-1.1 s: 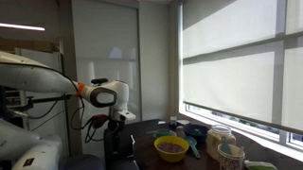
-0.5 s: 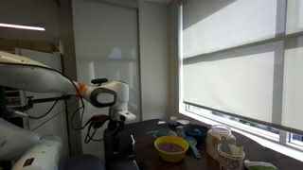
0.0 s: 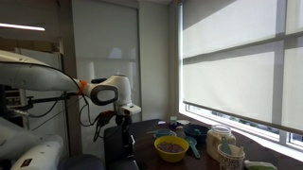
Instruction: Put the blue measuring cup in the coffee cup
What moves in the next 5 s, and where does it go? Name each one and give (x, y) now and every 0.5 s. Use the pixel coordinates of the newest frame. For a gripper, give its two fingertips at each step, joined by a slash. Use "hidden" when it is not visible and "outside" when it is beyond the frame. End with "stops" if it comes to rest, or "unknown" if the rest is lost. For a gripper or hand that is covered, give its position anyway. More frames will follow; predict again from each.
blue measuring cup: (162, 134) (162, 134) (162, 134) (162, 134) (163, 133) (165, 129) (173, 114) (190, 117) (208, 115) (213, 113) (218, 123)
gripper: (128, 151)/(128, 142) (159, 125)/(156, 118) (167, 121)/(159, 118) (168, 131)/(159, 127) (170, 135)/(165, 133) (170, 131)/(170, 131) (177, 114)/(176, 114) (192, 125)/(192, 124) (214, 115)/(214, 114) (215, 115)/(214, 115) (220, 133)/(220, 132)

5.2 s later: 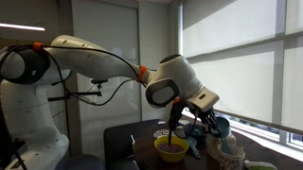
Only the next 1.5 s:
blue measuring cup: (220, 127) (227, 134) (232, 140) (229, 142)
gripper: (219, 136)/(219, 135) (229, 149)/(229, 148) (230, 150)/(230, 149) (226, 153)/(226, 143)

